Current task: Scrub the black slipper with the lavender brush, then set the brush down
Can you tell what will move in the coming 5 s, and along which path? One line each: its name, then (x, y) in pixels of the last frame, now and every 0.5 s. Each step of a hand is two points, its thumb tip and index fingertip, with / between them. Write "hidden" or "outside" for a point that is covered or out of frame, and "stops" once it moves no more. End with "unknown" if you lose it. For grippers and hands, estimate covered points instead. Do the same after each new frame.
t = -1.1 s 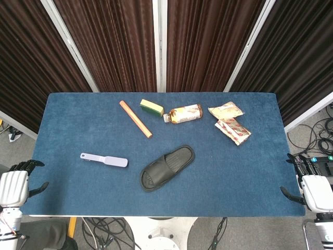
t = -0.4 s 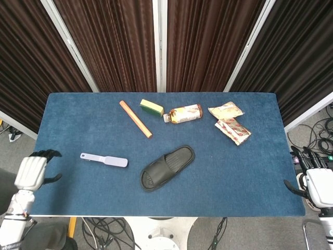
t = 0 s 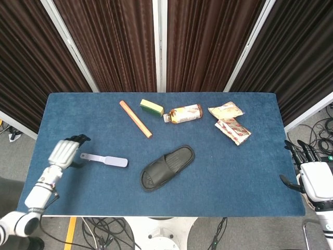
lavender brush: (105, 160) (105, 160) (105, 160) (105, 161) (106, 161) (106, 160) (108, 154) (116, 160) (130, 175) (140, 172) (142, 166)
left robot hand: (82, 166)/(91, 140) (95, 166)/(98, 153) (95, 167)/(97, 156) (95, 169)/(97, 157) (96, 166)/(98, 157) (96, 164)/(98, 156) (99, 158)/(101, 150) (109, 162)/(112, 154) (122, 171)/(128, 164) (130, 170)/(135, 162) (132, 164)/(137, 157)
right robot hand: (280, 176)/(285, 147) (283, 177)/(288, 149) (283, 178)/(288, 150) (283, 179)/(288, 151) (285, 179)/(291, 152) (286, 179)/(291, 153) (276, 178)/(279, 152) (243, 175)/(236, 150) (198, 171)/(177, 147) (193, 169)/(173, 148) (191, 169)/(173, 150)

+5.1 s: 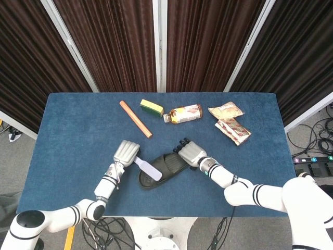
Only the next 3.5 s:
lavender brush: (143, 165) (143, 162) (144, 165) (143, 168) (141, 170) (136, 155) (117, 153) (115, 158)
left robot hand: (133, 162)/(137, 156) (132, 162)/(136, 153) (133, 164)/(138, 156) (132, 167)/(137, 159) (130, 169)/(134, 161) (125, 155)/(129, 146) (106, 155)/(110, 146) (109, 160)/(107, 136)
right robot hand: (191, 169)/(173, 150) (191, 169)/(173, 151) (190, 170)/(173, 152) (190, 170)/(173, 152) (190, 170)/(173, 153) (190, 170)/(173, 153) (194, 165)/(175, 142) (218, 154)/(204, 125)

